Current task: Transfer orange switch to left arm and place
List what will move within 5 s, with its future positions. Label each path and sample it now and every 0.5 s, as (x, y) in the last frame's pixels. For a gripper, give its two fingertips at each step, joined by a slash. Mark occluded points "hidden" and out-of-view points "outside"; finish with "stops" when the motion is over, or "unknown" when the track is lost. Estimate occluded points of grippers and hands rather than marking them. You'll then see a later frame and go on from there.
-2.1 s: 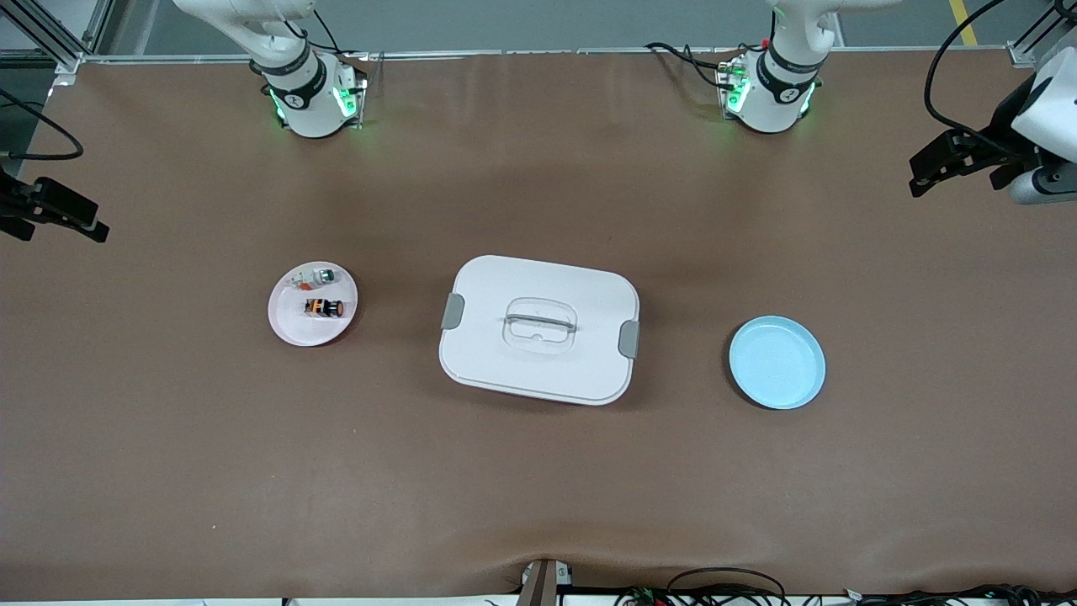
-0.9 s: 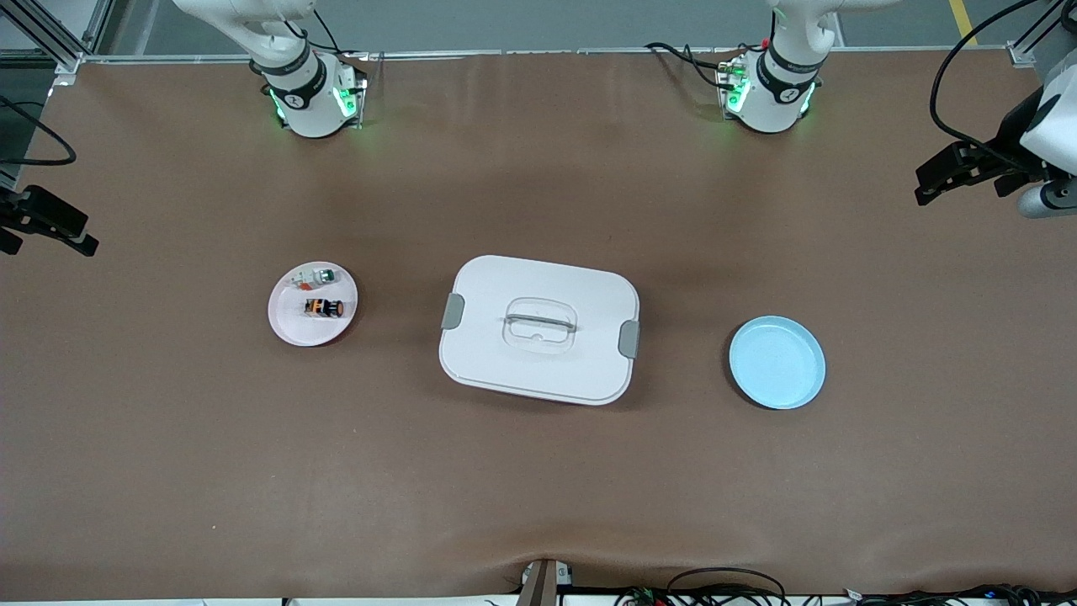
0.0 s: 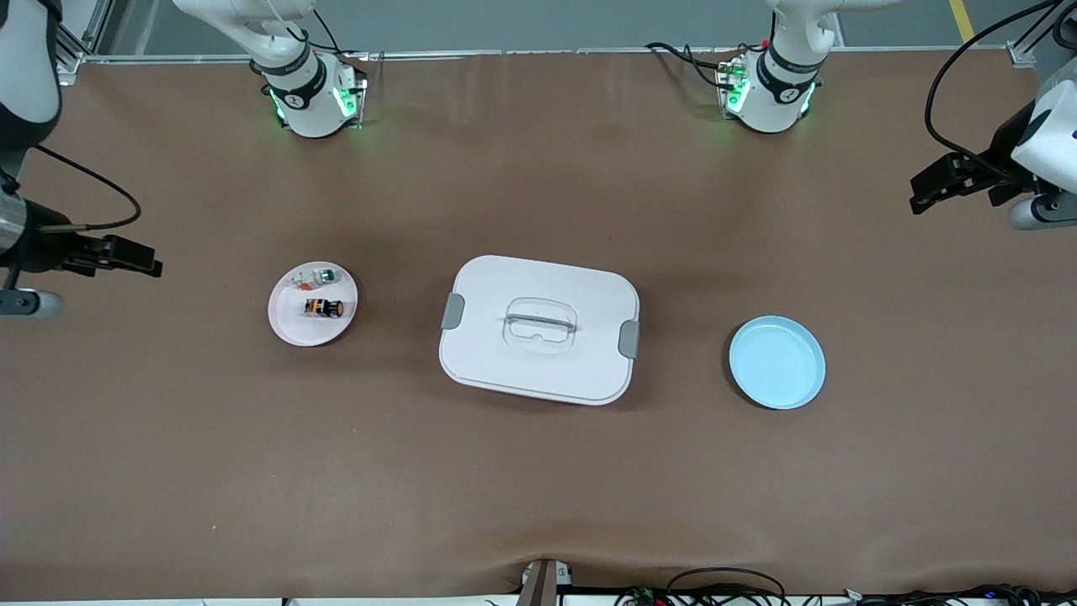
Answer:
orange and black switch: (323, 308) (323, 308) (323, 308) (323, 308) (323, 308) (323, 308) (323, 308) (323, 308) (323, 308) (323, 308) (353, 300)
robot's right gripper: (98, 270)/(158, 271) (158, 296)/(211, 297) (201, 303)/(248, 305) (250, 301)/(295, 301) (268, 306)/(312, 304) (283, 316)/(326, 315) (291, 314)/(332, 314) (296, 310)/(336, 309) (299, 308)/(340, 308) (307, 308)/(337, 307) (331, 292)/(360, 299)

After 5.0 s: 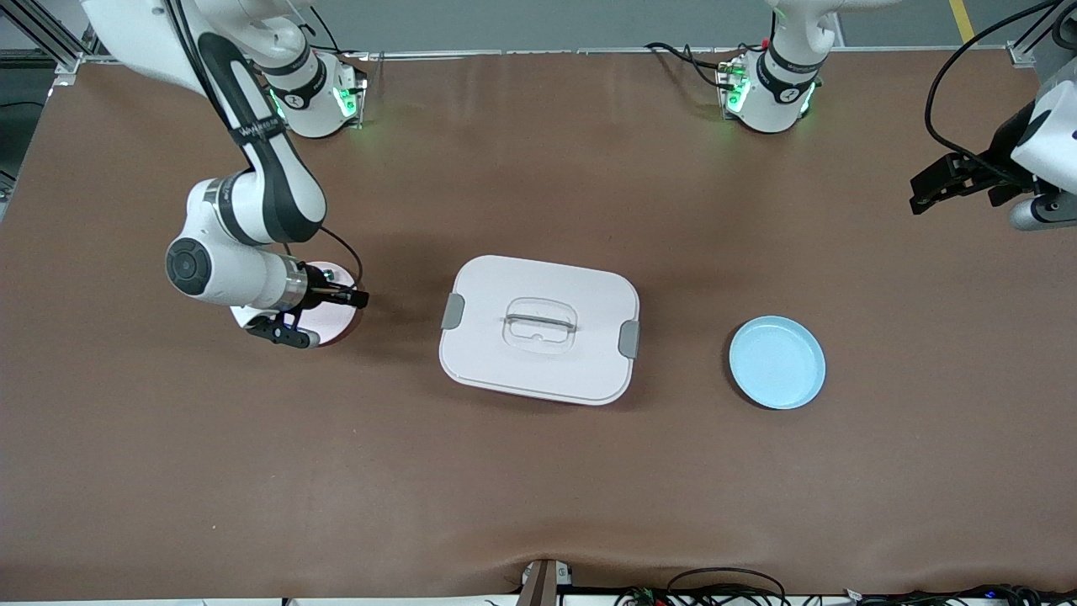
orange and black switch: (355, 300) (433, 284) (524, 269) (576, 262) (628, 256) (678, 249) (682, 247) (683, 247) (685, 246) (701, 252) (722, 261)
robot's left gripper: (916, 208)/(988, 200) (907, 206)/(978, 200) (862, 197)/(924, 199) (785, 192)/(835, 205) (753, 214)/(796, 227) (720, 234)/(757, 248) (699, 239)/(737, 256) (676, 243)/(714, 261) (667, 245)/(695, 258) (671, 247)/(693, 258) (692, 249)/(715, 261)
robot's right gripper: (335, 291)/(364, 298) (418, 265)/(448, 284) (522, 247)/(541, 283) (627, 234)/(630, 279) (671, 241)/(666, 287) (693, 234)/(687, 281) (695, 231)/(690, 278) (699, 232)/(693, 279) (702, 230)/(696, 277) (701, 221)/(693, 282) (606, 209)/(634, 260)

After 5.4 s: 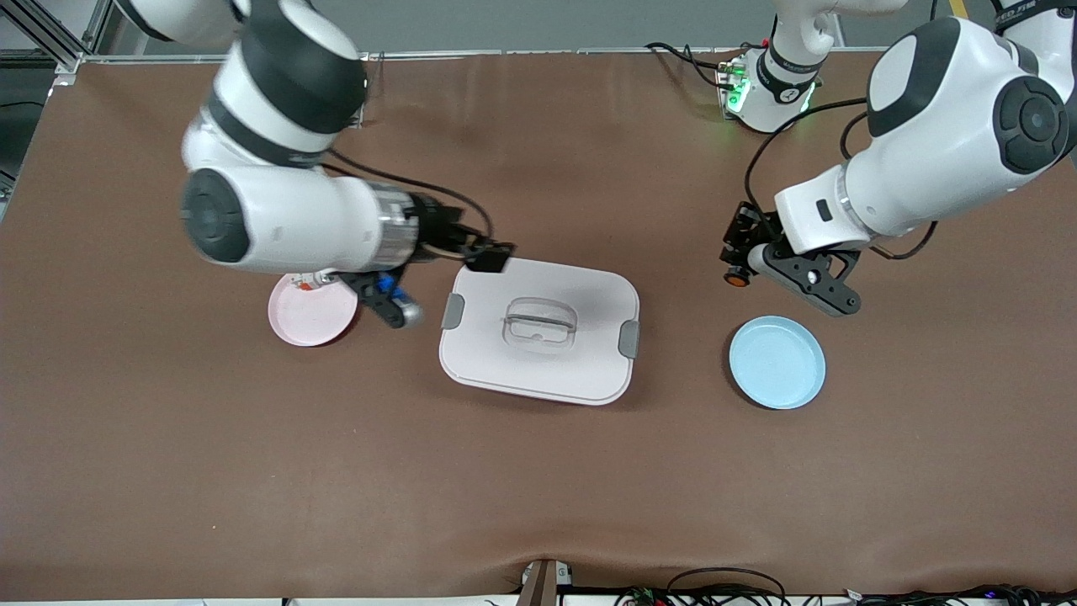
orange and black switch: (739, 268) (772, 291) (803, 316) (817, 337) (807, 345) (794, 351) (784, 357) stops
robot's left gripper: (725, 254)/(748, 268) (776, 280)/(796, 298) (806, 304)/(822, 325) (820, 326)/(829, 348) (805, 336)/(810, 356) (794, 344)/(795, 364) (782, 349)/(783, 368) (777, 353)/(777, 371) (780, 346)/(781, 378) (792, 335)/(801, 378) (835, 312)/(861, 360)
robot's right gripper: (464, 216)/(511, 248) (319, 252)/(376, 257) (192, 263)/(252, 257) (153, 250)/(216, 246) (142, 256)/(206, 252) (106, 244)/(172, 243) (74, 250)/(145, 250) (80, 266)/(151, 266) (77, 250)/(146, 250) (89, 234)/(157, 235) (87, 233)/(155, 234)

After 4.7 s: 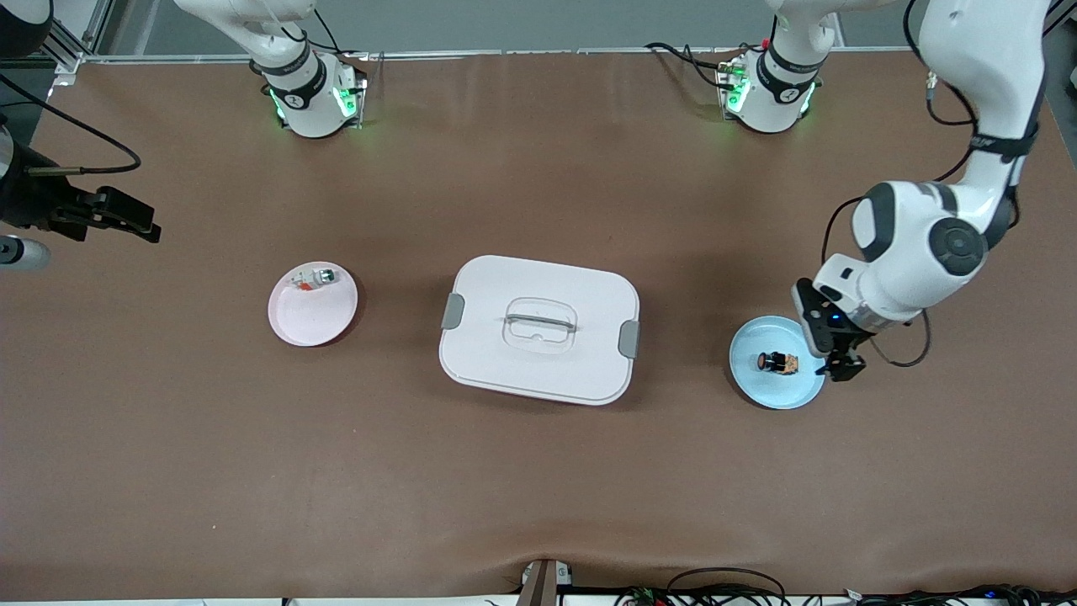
robot's left gripper: (805, 326)/(820, 371) (847, 303)/(883, 350) (873, 279)/(929, 313) (898, 267)/(963, 285) (915, 250)/(983, 255) (941, 250)/(1015, 254) (936, 235)/(1010, 239) (923, 215)/(995, 217) (926, 209)/(998, 209) (933, 207)/(1006, 206) (923, 202)/(996, 203)

